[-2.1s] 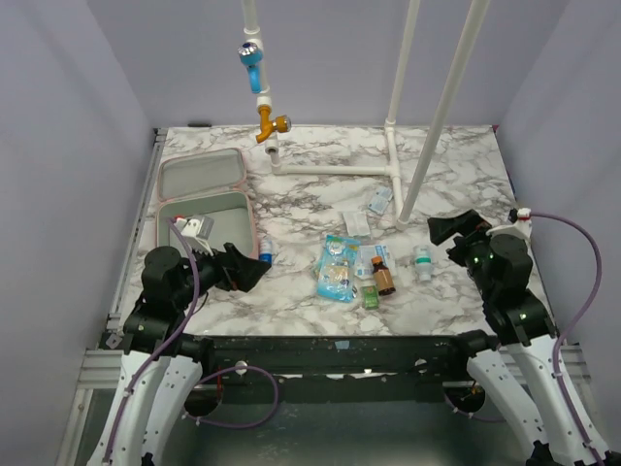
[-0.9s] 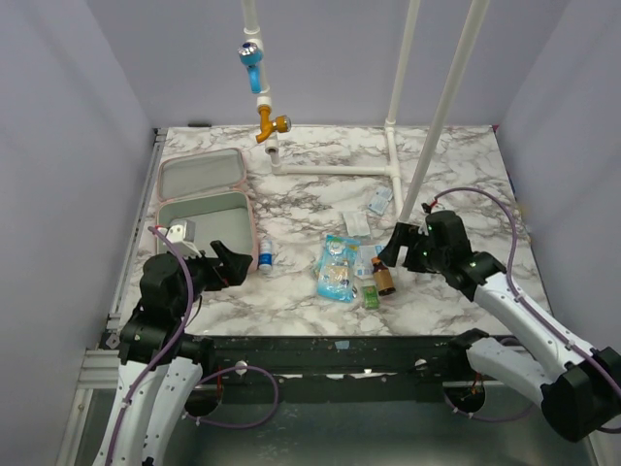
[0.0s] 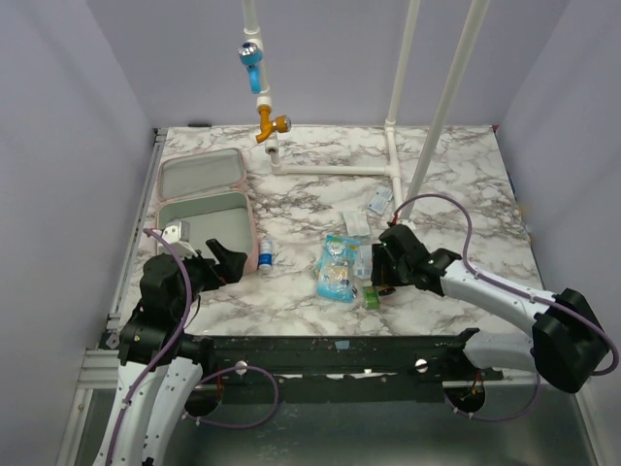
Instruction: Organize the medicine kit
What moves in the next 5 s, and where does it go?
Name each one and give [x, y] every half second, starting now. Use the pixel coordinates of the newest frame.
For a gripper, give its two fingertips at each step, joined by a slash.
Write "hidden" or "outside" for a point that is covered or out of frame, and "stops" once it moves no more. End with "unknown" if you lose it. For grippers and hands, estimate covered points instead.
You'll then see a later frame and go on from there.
pink medicine case: [207, 218] [207, 218] [207, 218] [207, 218] [207, 218] [207, 218] [214, 217] [231, 221] [247, 224] [250, 228] [250, 233]
brown bottle with orange cap: [382, 277] [381, 276] [380, 265] [376, 255] [370, 251] [369, 250] [369, 253] [372, 256] [373, 258] [359, 257] [328, 254]
small bottle with blue label: [265, 255] [265, 255] [265, 255] [265, 255] [265, 255] [266, 255] [274, 255] [297, 256] [315, 258] [319, 261] [318, 265]
robot's left gripper: [213, 259]/[244, 253] [206, 261]/[237, 252] [187, 258]/[220, 243] [156, 259]/[188, 237] [147, 268]/[177, 247] [146, 278]/[170, 265] [168, 270]/[169, 269] [196, 279]/[197, 277] [217, 283]/[219, 282] [218, 292]/[220, 290] [215, 295]/[225, 288]
robot's right gripper: [373, 278]/[395, 277] [376, 279]/[389, 278] [375, 265]/[387, 265] [371, 259]/[383, 258] [364, 255]/[376, 253] [365, 255]/[376, 253] [364, 259]/[375, 256] [368, 260]/[378, 257] [370, 264]/[380, 262] [354, 260]/[365, 258] [323, 262]/[334, 258]

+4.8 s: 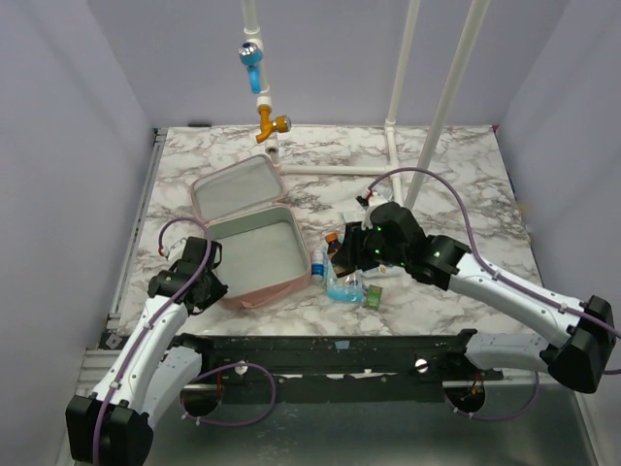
brown bottle with orange cap: [339, 255] [306, 252] [282, 244] [256, 245] [230, 247] stops
robot's left gripper: [216, 296]/[220, 293] [215, 292]/[234, 278] [214, 272]/[244, 260] [215, 256]/[246, 252] [213, 257]/[245, 257] [215, 257]/[246, 256] [215, 256]/[246, 255] [212, 256]/[243, 255] [213, 259]/[245, 258] [215, 260]/[246, 260] [217, 260]/[248, 262]
robot's right gripper: [334, 260]/[344, 257] [303, 257]/[314, 253] [278, 249]/[290, 246] [244, 259]/[255, 256] [221, 251]/[232, 250] [218, 256]/[230, 255] [223, 260]/[243, 257] [249, 237]/[274, 234] [343, 237]/[371, 237] [415, 239]/[441, 248] [412, 251]/[437, 259]

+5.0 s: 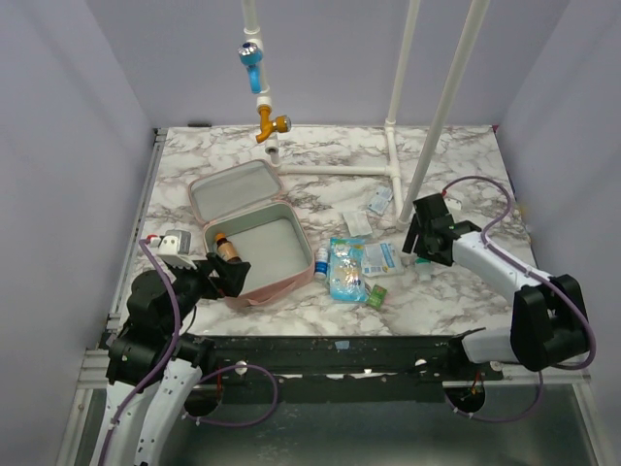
white bottle with green label: [423, 263] [422, 263] hidden [389, 246] [321, 246] [287, 242] [253, 239] [244, 243] stops
robot's right gripper: [411, 251]/[437, 259] [409, 260]/[430, 267] [414, 254]/[425, 259] [388, 237]/[400, 240] [318, 243]/[330, 241] [270, 239]/[282, 237] [245, 240]/[256, 238] [238, 248]/[249, 246] [229, 249]/[246, 247] [227, 232]/[249, 229] [276, 230]/[301, 226]

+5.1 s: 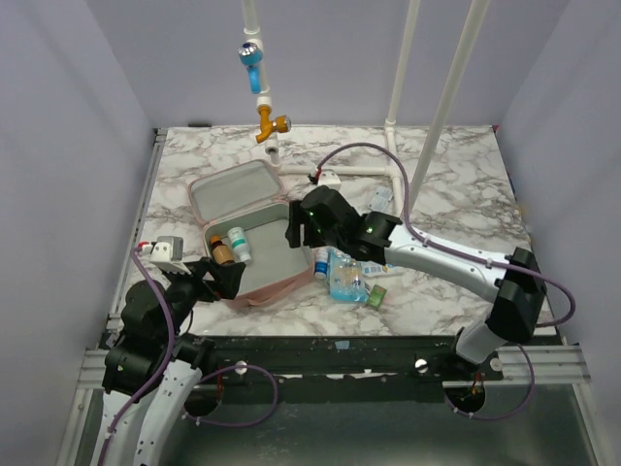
blue cotton swab bag: [346, 270] [346, 270] [346, 270] [347, 270] [348, 264] [328, 241] [287, 242] [280, 247] [285, 245] stops
robot's right gripper: [287, 235]/[312, 232] [331, 259]/[354, 257] [339, 260]/[358, 259] [345, 262]/[350, 262] [353, 257]/[353, 257] [328, 232]/[328, 232] [282, 236]/[282, 236] [279, 245]/[279, 245] [286, 239]/[286, 239] [280, 239]/[292, 234] [292, 224]/[314, 218]

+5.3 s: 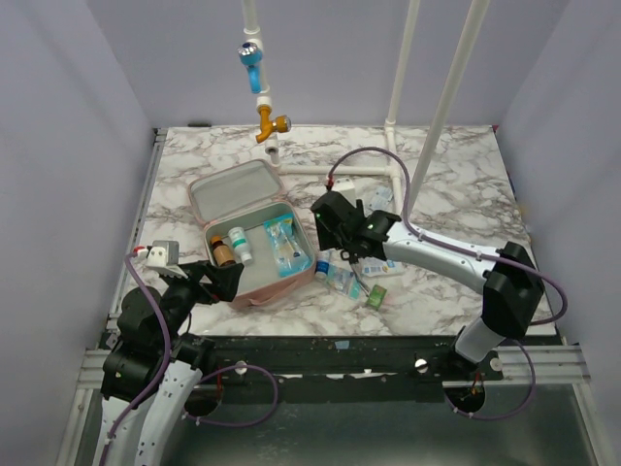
white packet with blue print: [381, 259] [381, 259] [381, 259] hidden [346, 236] [318, 238] [286, 235] [260, 232] stops
robot's left gripper: [209, 261]/[240, 263] [209, 261]/[240, 263] [209, 261]/[240, 263] [209, 261]/[240, 263] [209, 261]/[240, 263] [208, 261]/[240, 263] [208, 261]/[240, 263] [208, 261]/[240, 263] [208, 261]/[240, 263] [208, 261]/[240, 263] [224, 265]/[252, 271]
robot's right gripper: [326, 237]/[349, 233] [367, 250]/[391, 250] [368, 257]/[390, 259] [378, 256]/[379, 256] [371, 244]/[372, 244] [307, 244]/[308, 243] [274, 235]/[275, 235] [254, 233]/[255, 233] [248, 236]/[263, 232] [246, 221]/[268, 215] [292, 228]/[316, 223]

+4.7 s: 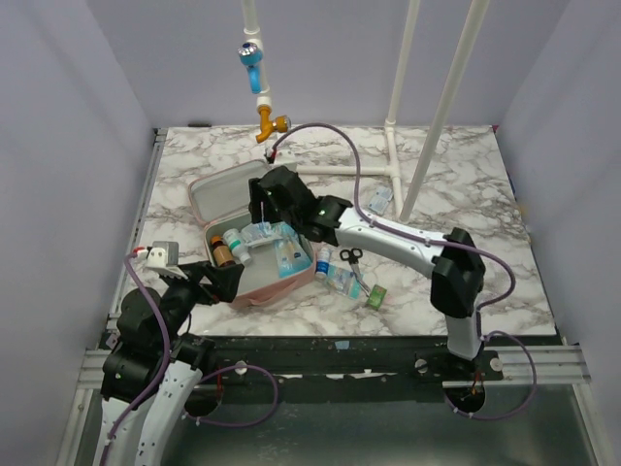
pink medicine case: [250, 234] [250, 234] [250, 234] [250, 234] [250, 234] [250, 234] [250, 234] [248, 233] [242, 230] [233, 225] [228, 222]
brown bottle with orange cap: [222, 252] [222, 252] [222, 252] [222, 252] [222, 252] [222, 252] [222, 252] [222, 252] [215, 249] [205, 242] [198, 238]
white bottle with green label: [237, 247] [237, 247] [237, 247] [237, 247] [237, 247] [237, 247] [237, 247] [236, 246] [230, 243] [220, 237] [213, 234]
blue cotton swab bag: [288, 246] [288, 246] [288, 246] [288, 246] [288, 246] [288, 245] [288, 245] [288, 243] [280, 241] [269, 237] [261, 235]
white packet with blue print: [260, 233] [260, 233] [260, 233] [260, 233] [260, 233] [260, 233] [260, 233] [259, 231] [253, 228] [244, 223] [238, 220]
robot's left gripper: [210, 261]/[241, 264] [237, 270]/[261, 277] [255, 283]/[274, 285] [295, 295]/[320, 300] [310, 290]/[338, 289] [322, 289]/[352, 285] [325, 295]/[356, 288] [330, 288]/[358, 277] [309, 283]/[337, 270] [303, 284]/[334, 274] [307, 284]/[339, 278]
robot's right gripper: [251, 209]/[274, 204] [314, 241]/[338, 237] [353, 272]/[378, 271] [367, 284]/[392, 289] [370, 290]/[393, 298] [376, 294]/[388, 298] [386, 289]/[393, 292] [387, 287]/[394, 290] stops

